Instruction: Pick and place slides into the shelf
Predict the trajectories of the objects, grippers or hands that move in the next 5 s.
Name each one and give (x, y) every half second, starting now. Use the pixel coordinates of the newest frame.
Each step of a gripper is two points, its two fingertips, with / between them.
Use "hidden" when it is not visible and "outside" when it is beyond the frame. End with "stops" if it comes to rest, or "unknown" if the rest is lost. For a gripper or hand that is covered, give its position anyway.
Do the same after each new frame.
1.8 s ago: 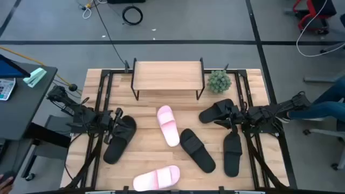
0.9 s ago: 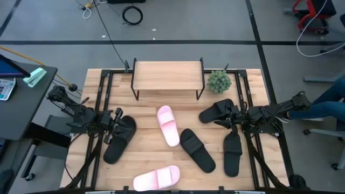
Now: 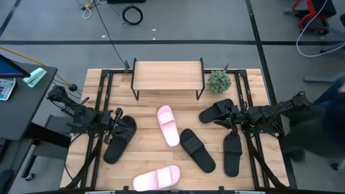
robot's left gripper: (131, 128)/(129, 131) (130, 128)/(129, 131) (130, 128)/(129, 131) (130, 128)/(129, 131) (131, 128)/(129, 131) (130, 130)/(128, 133) (128, 135)/(126, 138) (126, 133)/(124, 136) (124, 131)/(121, 134) (128, 118)/(127, 121) (129, 112)/(128, 115)
robot's right gripper: (214, 122)/(213, 119) (214, 122)/(213, 119) (214, 122)/(213, 119) (214, 122)/(213, 119) (214, 122)/(213, 119) (214, 122)/(213, 119) (215, 119)/(214, 115) (215, 119)/(214, 116) (215, 119)/(214, 116) (215, 119)/(214, 116) (214, 115)/(214, 111)

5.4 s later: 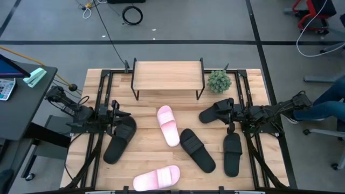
robot's left gripper: (130, 114)/(130, 117) (135, 110)/(136, 115) (150, 117)/(152, 123) (162, 124)/(163, 129) (168, 118)/(171, 123) (168, 116)/(170, 121) (168, 117)/(170, 121) (168, 117)/(170, 121) (168, 118)/(171, 123) (162, 126)/(164, 131) (159, 125)/(161, 130)

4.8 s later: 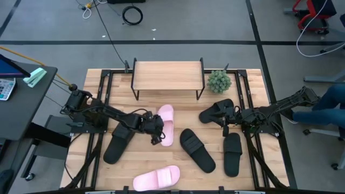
pink slide sandal: (165, 125) (165, 124) (166, 123) (166, 122) (165, 123) (164, 120) (155, 89) (151, 82) (147, 75) (145, 73) (143, 72)
robot's left gripper: (159, 125)/(161, 130) (161, 131)/(163, 136) (168, 117)/(168, 122) (167, 114)/(168, 120) (167, 117)/(167, 117) (165, 112)/(165, 113) (153, 84)/(153, 84) (150, 69)/(150, 70) (148, 65)/(148, 66) (143, 62)/(143, 63) (141, 61)/(142, 61)

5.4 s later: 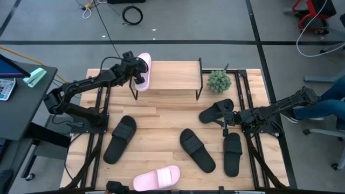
pink slide sandal: (157, 178) (157, 178) (157, 178) (157, 178) (157, 178) (157, 178) (157, 178) (157, 178) (158, 178) (161, 174) (164, 170)
robot's left gripper: (141, 61)/(141, 63) (141, 62)/(142, 65) (142, 63)/(144, 68) (149, 77)/(151, 84) (156, 132)/(154, 138) (163, 160)/(160, 166) (161, 173)/(157, 179) (161, 172)/(158, 177) (161, 171)/(158, 177) (165, 164)/(162, 170) (168, 157)/(167, 161)

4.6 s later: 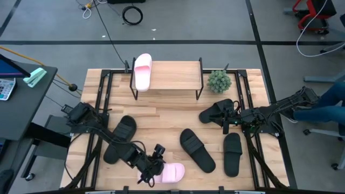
pink slide sandal: (161, 174) (165, 169) (165, 169) (165, 169) (165, 169) (165, 169) (165, 169) (165, 169) (166, 170) (167, 170) (170, 170)
robot's left gripper: (166, 162)/(163, 168) (169, 157)/(168, 160) (171, 155)/(171, 155) (164, 158)/(163, 160) (164, 164)/(163, 170) (165, 167)/(166, 172) (166, 164)/(168, 168) (166, 164)/(167, 168) (168, 166)/(170, 170) (168, 166)/(169, 169) (174, 167)/(174, 170)

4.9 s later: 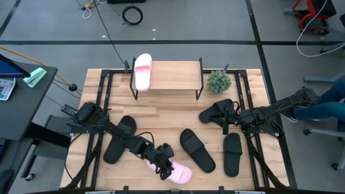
pink slide sandal: (169, 170) (174, 169) (174, 169) (174, 169) (174, 169) (173, 169) (172, 170) (165, 165) (155, 155) stops
robot's left gripper: (173, 167)/(174, 170) (175, 168)/(175, 168) (175, 165)/(175, 169) (173, 147)/(173, 150) (165, 129)/(165, 130) (159, 134)/(159, 134) (157, 139)/(157, 140) (156, 144)/(156, 144) (156, 144)/(156, 144) (154, 145)/(154, 146) (150, 155)/(150, 156)
robot's right gripper: (209, 119)/(209, 116) (209, 120)/(209, 118) (209, 123)/(209, 121) (218, 141)/(215, 137) (195, 170)/(192, 165) (184, 181)/(181, 176) (186, 180)/(182, 173) (176, 165)/(173, 159) (169, 153)/(166, 146) (173, 153)/(173, 144) (173, 166)/(174, 160)

